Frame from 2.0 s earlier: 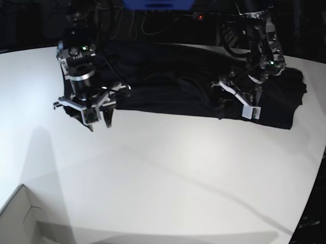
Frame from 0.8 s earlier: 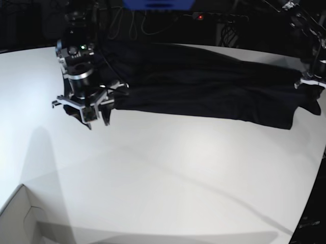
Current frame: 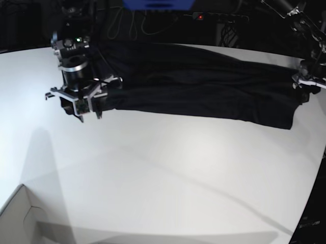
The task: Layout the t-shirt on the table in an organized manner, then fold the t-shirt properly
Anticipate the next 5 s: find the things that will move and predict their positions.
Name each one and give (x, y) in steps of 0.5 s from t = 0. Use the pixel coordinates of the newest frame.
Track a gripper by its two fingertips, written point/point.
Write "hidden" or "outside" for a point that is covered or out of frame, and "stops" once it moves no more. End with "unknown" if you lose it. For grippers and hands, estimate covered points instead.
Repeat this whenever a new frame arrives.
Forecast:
black t-shirt: (181, 85) (181, 85) (181, 85) (181, 85) (180, 85) (172, 83) (164, 81) (162, 81) stops
robot's left gripper: (312, 94)/(300, 101) (305, 88)/(291, 97) (300, 94)/(287, 103) (288, 98)/(285, 100) (301, 115)/(299, 116) (280, 117)/(277, 117) (204, 107)/(202, 106) (186, 93)/(184, 91) (181, 80)/(179, 78) (184, 82)/(171, 72) (168, 77)/(156, 66)
robot's right gripper: (102, 116)/(87, 120) (102, 110)/(85, 114) (100, 105)/(83, 109) (100, 105)/(83, 109) (86, 104)/(69, 107) (81, 103)/(65, 106) stops

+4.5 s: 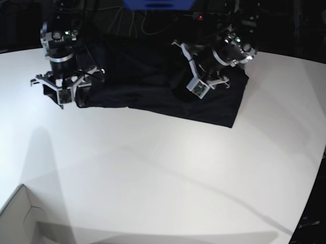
black t-shirt: (161, 80) (161, 80) (161, 80) (161, 80) (161, 80) (160, 80) (160, 80) (160, 81) (160, 83) (160, 88) (159, 90)
robot's left gripper: (184, 82)/(171, 72) (168, 77)/(156, 66) (202, 94)/(188, 87) (158, 107)/(145, 99) (205, 103)/(192, 97) (234, 92)/(220, 88) (230, 88)/(217, 85) (230, 85)/(217, 82) (236, 84)/(223, 82) (231, 84)/(218, 82) (228, 102)/(216, 100)
robot's right gripper: (82, 103)/(65, 106) (82, 104)/(66, 106) (83, 104)/(66, 106) (91, 100)/(74, 104) (79, 97)/(62, 100) (82, 99)/(66, 100) (82, 98)/(65, 100) (97, 87)/(81, 86) (109, 84)/(95, 84) (101, 105)/(88, 105) (93, 113)/(78, 114)

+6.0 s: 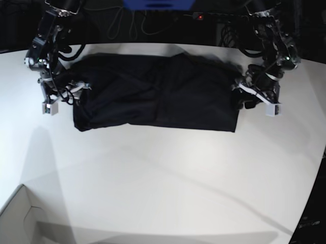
black t-shirt: (157, 93) (161, 92) (164, 91) (169, 91) (179, 91) (189, 91) (199, 93) (201, 89) stops
robot's left gripper: (245, 108)/(233, 108) (244, 101)/(232, 101) (243, 97)/(232, 97) (243, 97)/(232, 97) (252, 100)/(240, 100) (260, 93)/(250, 95) (240, 92)/(229, 92) (237, 84)/(226, 83) (238, 80)/(227, 80) (252, 74)/(240, 74) (254, 73)/(242, 73)
robot's right gripper: (84, 100)/(70, 98) (117, 98)/(102, 99) (123, 106)/(108, 108) (120, 107)/(118, 107) (138, 115)/(135, 116) (163, 111)/(161, 112) (208, 110)/(206, 112) (228, 95)/(226, 97) (239, 92)/(230, 106) (199, 119)/(185, 130) (196, 111)/(186, 119)

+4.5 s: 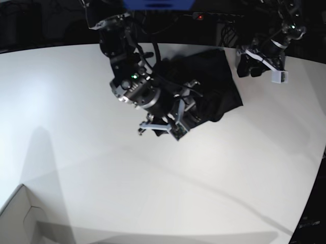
robot's left gripper: (252, 74)/(240, 74) (254, 73)/(242, 73) (273, 68)/(262, 70) (284, 66)/(273, 68) (286, 63)/(276, 66) (286, 64)/(276, 67) (286, 64)/(276, 67) (286, 64)/(276, 67) (289, 69)/(278, 72) (289, 67)/(278, 70) (292, 80)/(281, 82)
robot's right gripper: (199, 119)/(185, 130) (196, 111)/(186, 119) (206, 93)/(205, 93) (203, 103)/(189, 118) (191, 113)/(179, 123) (186, 103)/(185, 104) (213, 67)/(212, 68) (224, 41)/(219, 52) (214, 53)/(206, 64) (226, 57)/(220, 71) (230, 55)/(223, 70)

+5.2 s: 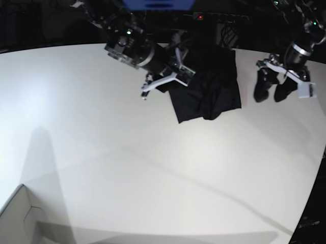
robot's left gripper: (278, 96)/(261, 96) (214, 114)/(192, 113) (211, 97)/(192, 97) (203, 101)/(201, 101) (238, 101)/(237, 101) (249, 85)/(249, 85) (248, 82)/(248, 82) (248, 83)/(248, 83) (245, 92)/(245, 92) (248, 87)/(247, 87) (254, 83)/(242, 87)
robot's right gripper: (199, 69)/(190, 82) (154, 86)/(143, 97) (150, 85)/(138, 96) (150, 85)/(138, 95) (150, 86)/(138, 97) (153, 86)/(140, 97) (188, 88)/(175, 102) (187, 92)/(181, 98) (168, 103)/(166, 105) (176, 105)/(165, 113) (190, 109)/(178, 119)

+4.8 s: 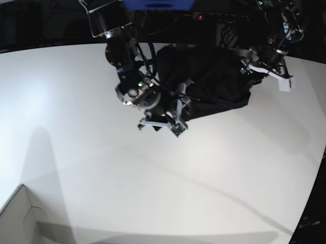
black t-shirt: (203, 82) (199, 82) (188, 91) (188, 91) (182, 86) (176, 85) (173, 85) (171, 84) (157, 89) (144, 93) (124, 95)
robot's left gripper: (250, 85)/(241, 88) (256, 83)/(244, 87) (257, 83)/(244, 87) (262, 66)/(249, 70) (262, 80)/(248, 83) (229, 98)/(216, 100) (228, 85)/(216, 91) (208, 81)/(200, 84) (211, 93)/(207, 94) (181, 131)/(178, 128) (131, 127)/(129, 122)
robot's right gripper: (189, 111)/(177, 121) (174, 116)/(166, 121) (139, 135)/(125, 140) (167, 95)/(152, 104) (159, 77)/(145, 85) (141, 89)/(124, 97) (139, 86)/(123, 95) (133, 91)/(116, 99) (81, 107)/(64, 110) (41, 109)/(25, 108) (29, 105)/(13, 103)

